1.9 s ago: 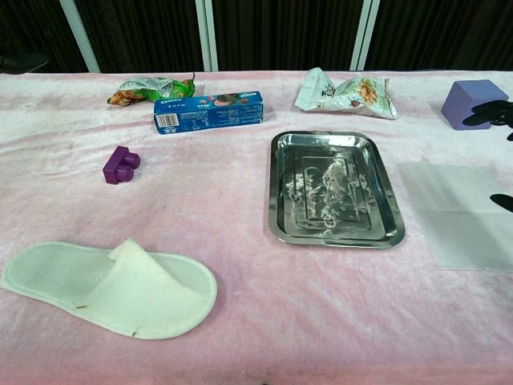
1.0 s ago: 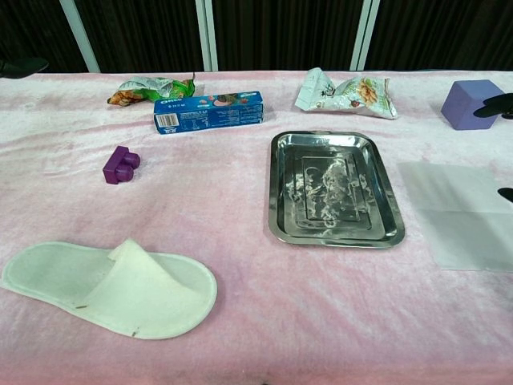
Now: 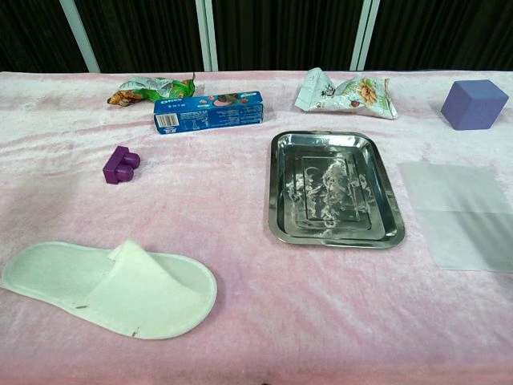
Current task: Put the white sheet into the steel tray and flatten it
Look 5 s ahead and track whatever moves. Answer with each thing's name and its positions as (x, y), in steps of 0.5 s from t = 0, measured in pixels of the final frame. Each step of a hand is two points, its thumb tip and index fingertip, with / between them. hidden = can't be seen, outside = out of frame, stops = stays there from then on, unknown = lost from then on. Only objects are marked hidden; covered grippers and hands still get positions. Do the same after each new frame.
white paper sheet: (466, 215) (466, 215) (466, 215) (466, 215) (466, 215) (464, 213) (455, 201) (408, 186) (372, 182) (353, 179) (342, 180)
right robot hand: outside outside outside (511, 270)/(507, 228) outside outside (509, 246)/(511, 240) (469, 226)/(477, 219) (424, 218)/(431, 212) (394, 216)/(401, 209) (378, 220)/(384, 214)

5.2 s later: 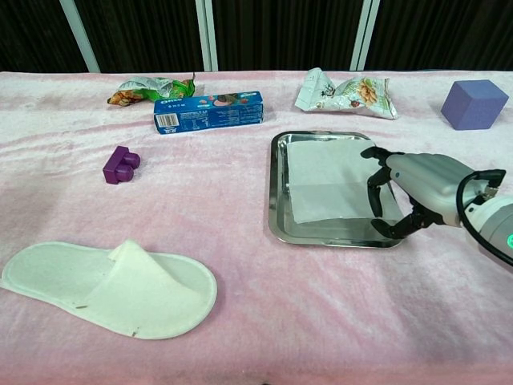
right robot hand: (373, 222)/(378, 216) (364, 222)/(370, 216) (364, 226)/(370, 219) (364, 227)/(365, 218) (363, 225)/(353, 211) (363, 229)/(341, 180) (373, 218)/(348, 162) (354, 199)/(332, 156) (335, 200)/(313, 166) (333, 210)/(312, 181) (335, 213)/(313, 187)

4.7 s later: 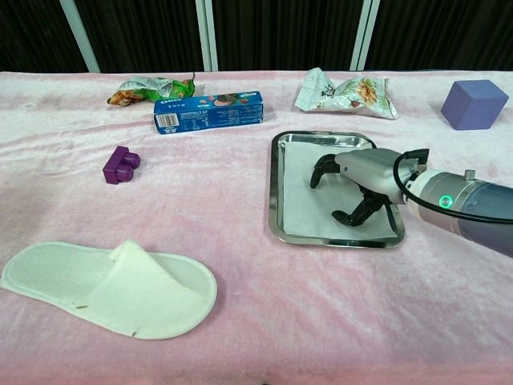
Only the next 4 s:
right robot hand: (333, 213)/(313, 187) (336, 213)/(313, 187) (336, 211)/(313, 186) (333, 211)/(310, 186) (329, 211)/(306, 186) (333, 200)/(310, 173) (380, 183)/(355, 146) (448, 165)/(419, 118) outside

